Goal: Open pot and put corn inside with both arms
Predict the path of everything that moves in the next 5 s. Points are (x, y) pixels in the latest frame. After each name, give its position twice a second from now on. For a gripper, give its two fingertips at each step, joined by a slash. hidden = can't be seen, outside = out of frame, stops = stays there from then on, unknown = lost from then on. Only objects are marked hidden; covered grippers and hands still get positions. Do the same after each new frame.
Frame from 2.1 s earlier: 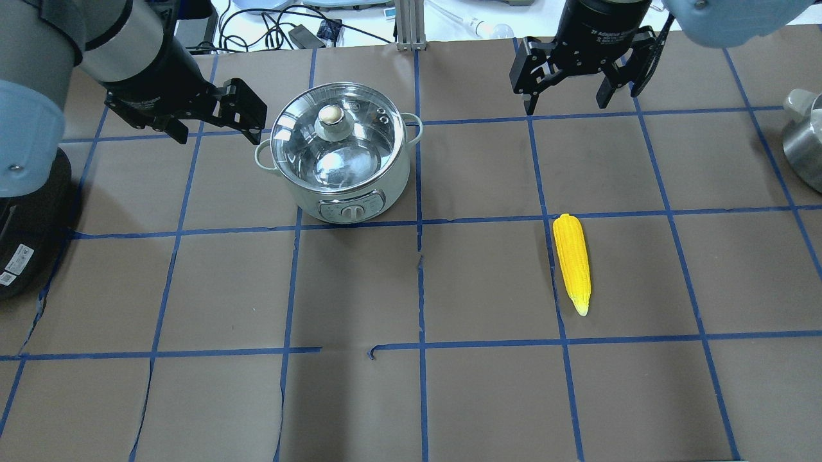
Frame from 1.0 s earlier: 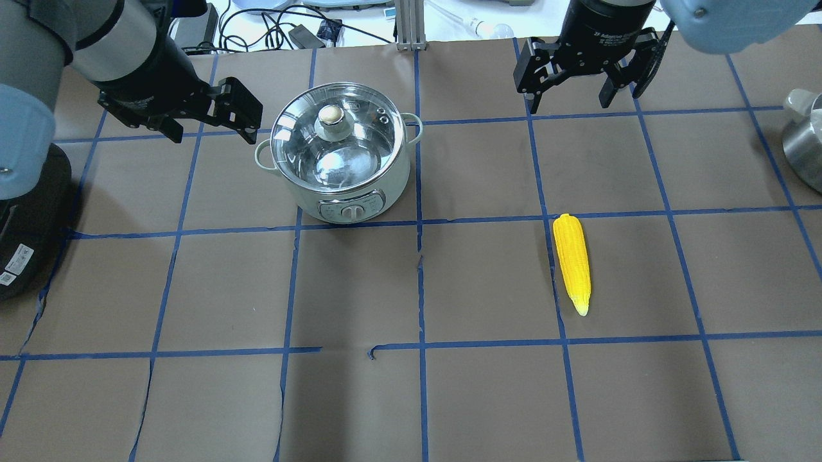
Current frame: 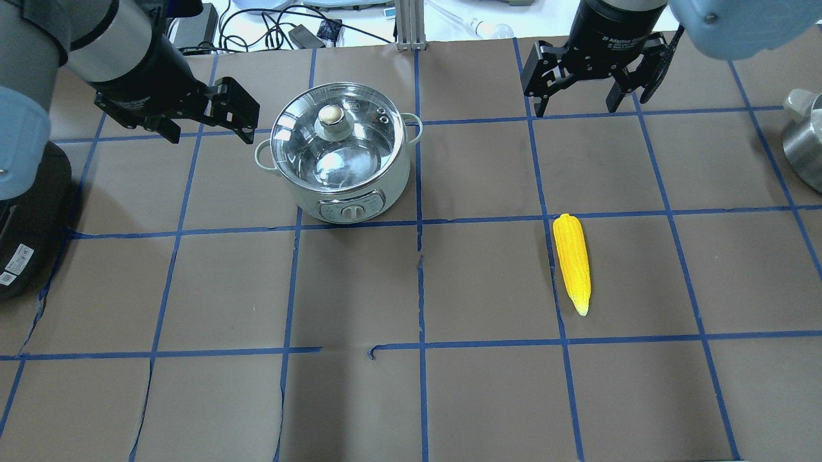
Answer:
robot's left gripper: (181, 137)/(249, 137) (178, 136)/(246, 136) (177, 136)/(245, 136) (176, 136)/(244, 136) (175, 137)/(243, 136) (174, 135)/(243, 135) (197, 131)/(259, 131) (255, 100)/(308, 96) (300, 110)/(342, 107) (306, 114)/(348, 111) (316, 117)/(357, 115)

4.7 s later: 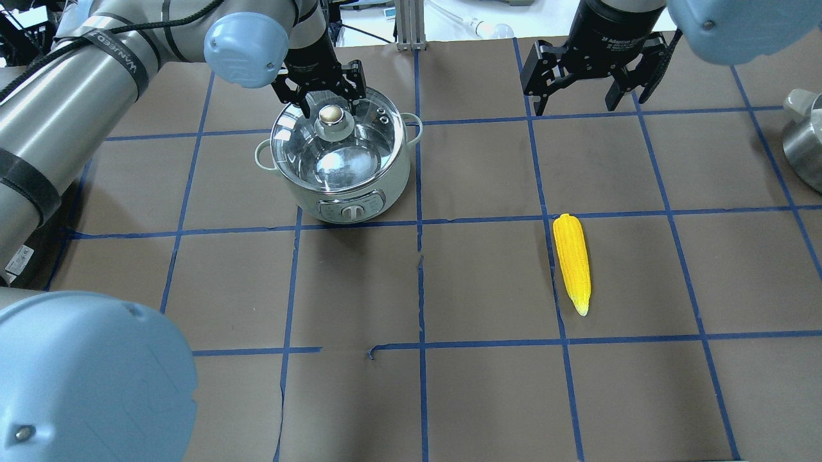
glass pot lid: (337, 136) (329, 128) (321, 120) (250, 113) (188, 148) (177, 189) (183, 204) stops
yellow corn cob: (573, 263) (573, 263) (573, 263) (573, 263) (573, 263) (573, 263) (573, 263) (573, 263) (565, 243) (543, 188) (513, 133)
robot's left gripper: (309, 114)/(351, 111) (319, 118)/(356, 116) (315, 108)/(341, 108) (225, 84)/(251, 88) (155, 128)/(176, 134) (159, 175)/(181, 179) (164, 189)/(188, 194) (146, 166)/(187, 176) (96, 124)/(147, 130) (103, 113)/(170, 112) (150, 125)/(218, 126)
robot's right gripper: (540, 110)/(606, 106) (541, 110)/(607, 106) (540, 110)/(606, 105) (542, 109)/(608, 105) (549, 127)/(610, 125) (560, 182)/(613, 182) (558, 227)/(607, 227) (552, 243)/(596, 243) (561, 242)/(583, 242) (548, 183)/(565, 182) (501, 107)/(520, 107)

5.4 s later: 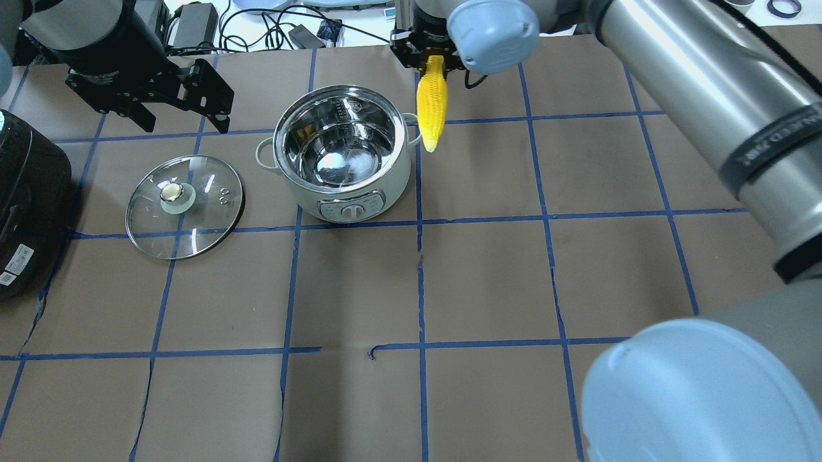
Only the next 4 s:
yellow corn cob: (432, 101) (362, 107) (342, 116) (338, 129) (342, 142) (345, 153) stops
robot's left gripper: (156, 127)/(224, 127) (152, 128)/(220, 128) (145, 131)/(213, 132) (139, 132)/(208, 132) (137, 130)/(206, 130) (133, 125)/(201, 124) (166, 125)/(223, 124) (176, 136)/(235, 131) (172, 141)/(237, 137)
robot's right gripper: (425, 76)/(444, 77) (350, 78)/(368, 79) (335, 92)/(353, 92) (330, 107)/(352, 107) (319, 107)/(362, 107) (354, 89)/(405, 86) (462, 84)/(521, 82) (507, 112)/(577, 107) (531, 120)/(599, 107)

